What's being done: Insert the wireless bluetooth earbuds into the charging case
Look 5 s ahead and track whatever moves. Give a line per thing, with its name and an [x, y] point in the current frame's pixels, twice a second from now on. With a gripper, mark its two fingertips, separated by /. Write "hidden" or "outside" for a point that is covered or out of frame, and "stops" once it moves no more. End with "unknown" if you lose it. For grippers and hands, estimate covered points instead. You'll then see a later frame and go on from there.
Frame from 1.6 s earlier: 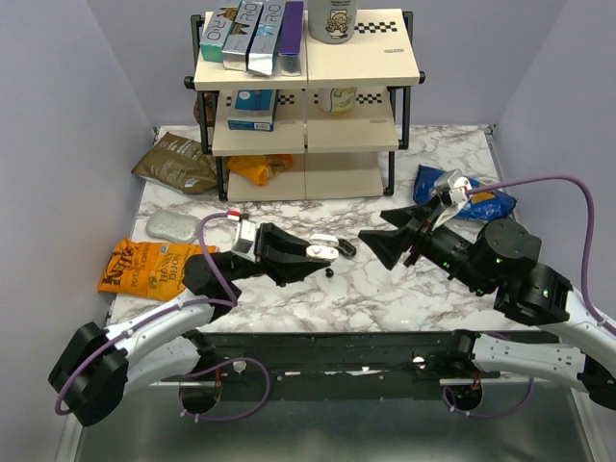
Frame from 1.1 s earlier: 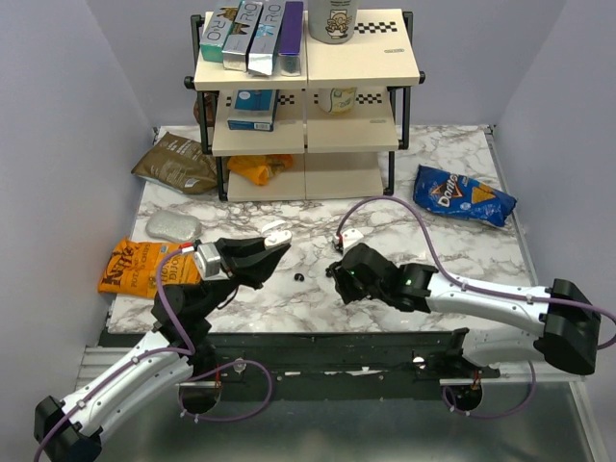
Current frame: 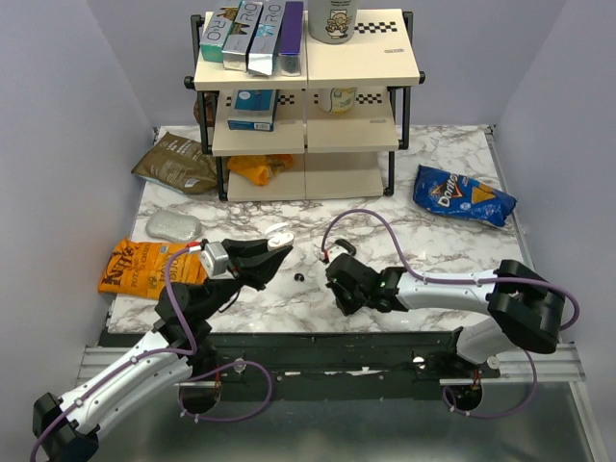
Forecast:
white charging case: [279, 237] [280, 237] [280, 237] [279, 237] [278, 237] [277, 237] [277, 238] [277, 238] [289, 227] [315, 205] [341, 185]
white earbud: [329, 296] hidden hidden hidden hidden hidden hidden hidden hidden [369, 184] [372, 173]
robot's left gripper: [286, 237]/[291, 244] [287, 238]/[292, 245] [287, 237]/[292, 244] [286, 237]/[291, 244] [285, 237]/[290, 244] [285, 238]/[290, 245] [285, 239]/[290, 245] [284, 239]/[289, 246] [289, 235]/[294, 242] [324, 199]/[330, 207] [346, 185]/[351, 194]
robot's right gripper: [338, 303]/[338, 303] [332, 300]/[332, 300] [325, 293]/[325, 293] [318, 286]/[328, 279] [320, 288]/[335, 281] [321, 291]/[333, 285] [324, 290]/[330, 287] [327, 288]/[331, 286] [338, 236]/[342, 234] [369, 184]/[374, 182] [372, 175]/[377, 171]

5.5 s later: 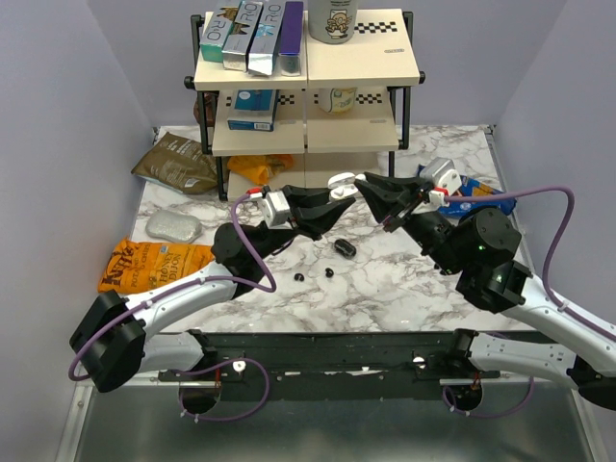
white charging case: [343, 186] [346, 183] [346, 183] [346, 184] [346, 185] [346, 184] [342, 191] [337, 203] [332, 226] [332, 231] [332, 232]
white earbud: [360, 177] [356, 178] [355, 177] [354, 176] [356, 177] [351, 186] [348, 194] [344, 206] [339, 229] [338, 233] [339, 234]
robot's left gripper: [349, 187]/[354, 196] [353, 185]/[358, 194] [353, 187]/[358, 195] [353, 186]/[357, 195] [353, 187]/[357, 195] [352, 186]/[357, 195] [351, 186]/[356, 194] [341, 211]/[345, 220] [337, 229]/[340, 239] stops
robot's right gripper: [358, 178]/[362, 174] [354, 178]/[358, 174] [353, 176]/[358, 173] [353, 177]/[358, 173] [354, 179]/[359, 175] [348, 184]/[361, 173] [346, 182]/[371, 162] [368, 165]/[393, 152] [338, 194]/[358, 179] [332, 207]/[350, 191] [332, 214]/[347, 199]

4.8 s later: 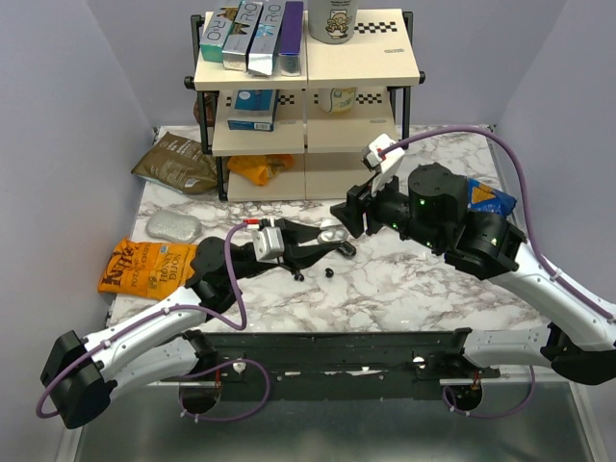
white charging case: [332, 232] [332, 232] [307, 215] hidden hidden [290, 236] [290, 236] [290, 236] hidden hidden hidden
robot's left gripper: [338, 231]/[341, 241] [338, 228]/[341, 238] [311, 210]/[317, 212] [302, 225]/[307, 223] [296, 235]/[302, 233] [281, 237]/[294, 234] [244, 228]/[273, 221] [256, 239]/[282, 228] [307, 237]/[334, 241] [330, 246]/[354, 260] [329, 242]/[352, 258]
robot's right gripper: [331, 209]/[348, 194] [335, 217]/[350, 202] [371, 223]/[393, 214] [362, 249]/[382, 241] [360, 252]/[379, 243] [359, 252]/[379, 243] [357, 248]/[379, 242] [355, 247]/[381, 241] [380, 239]/[408, 235] [378, 247]/[406, 241] [376, 248]/[405, 242]

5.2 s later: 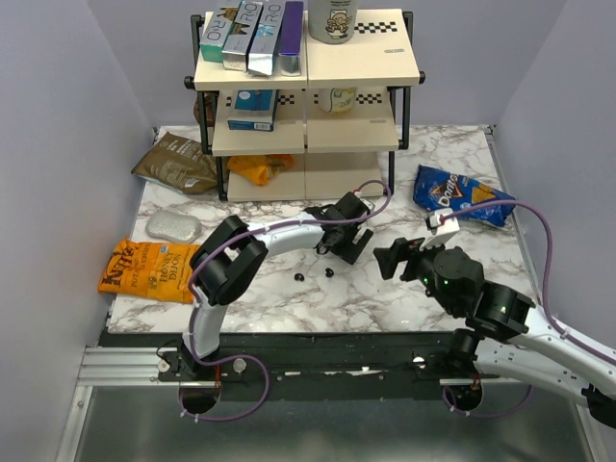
robot's left gripper: [328, 242]/[352, 258] [332, 242]/[355, 257] [334, 243]/[353, 255] [328, 215]/[349, 226] [307, 222]/[325, 242] [310, 223]/[326, 248] stops
robot's right gripper: [376, 248]/[405, 242] [380, 247]/[409, 240] [380, 247]/[409, 240] [376, 207]/[407, 200] [342, 202]/[372, 185] [316, 232]/[339, 209] [308, 238]/[330, 216] [311, 237]/[334, 216] [317, 233]/[341, 212] [315, 233]/[336, 214] [318, 229]/[327, 222]

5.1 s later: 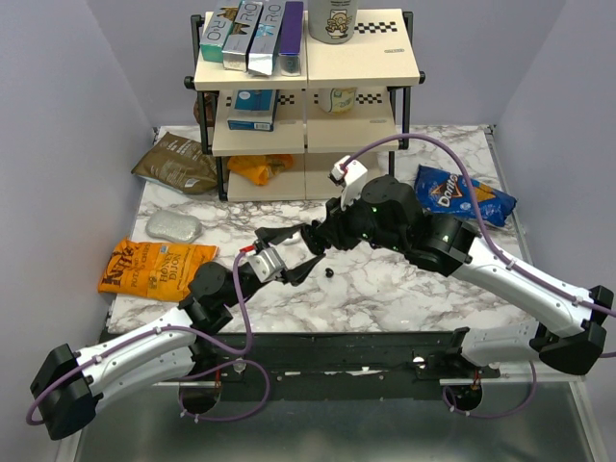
black charging case: [314, 239] [319, 233] [328, 227] [335, 229] [337, 235] [330, 236] [323, 237] hidden hidden hidden [306, 237]
robot's left gripper: [309, 226]/[325, 252] [309, 220]/[328, 245] [309, 210]/[334, 239] [324, 221]/[339, 257] [327, 220]/[338, 251] [332, 219]/[341, 250] [334, 223]/[342, 252] [335, 231]/[340, 253] [336, 240]/[338, 249] [333, 241]/[335, 250] [313, 235]/[317, 243]
robot's right gripper: [320, 227]/[325, 223] [323, 222]/[324, 221] [334, 213]/[334, 212] [338, 215]/[339, 215] [341, 219]/[341, 219] [338, 217]/[338, 217] [330, 221]/[330, 221] [328, 222]/[328, 222] [328, 223]/[328, 223] [321, 236]/[336, 210] [353, 219]/[378, 198]

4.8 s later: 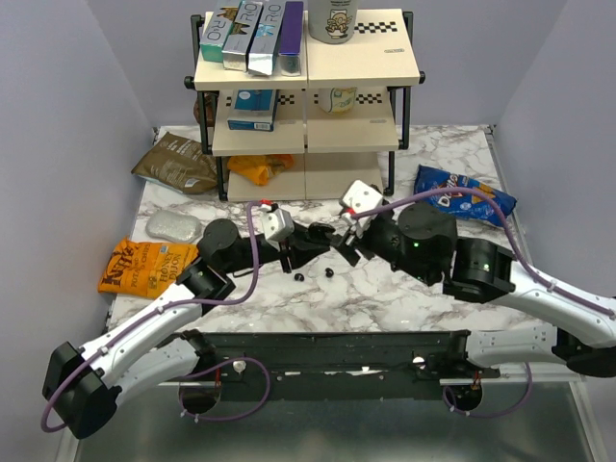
black charging case: [321, 234] [288, 241] [274, 246] [271, 248] [275, 249] stops
robot's left gripper: [327, 236]/[330, 245] [296, 244]/[300, 252] [280, 249]/[285, 256] [283, 250]/[288, 257] [286, 250]/[291, 257] stops
robot's right gripper: [328, 231]/[348, 203] [349, 234]/[365, 226] [332, 273]/[341, 267] [333, 267]/[344, 262] [332, 267]/[343, 262] [329, 269]/[341, 263] [328, 268]/[336, 264] [323, 270]/[332, 265] [325, 269]/[328, 268] [324, 269]/[324, 269] [322, 264]/[322, 264]

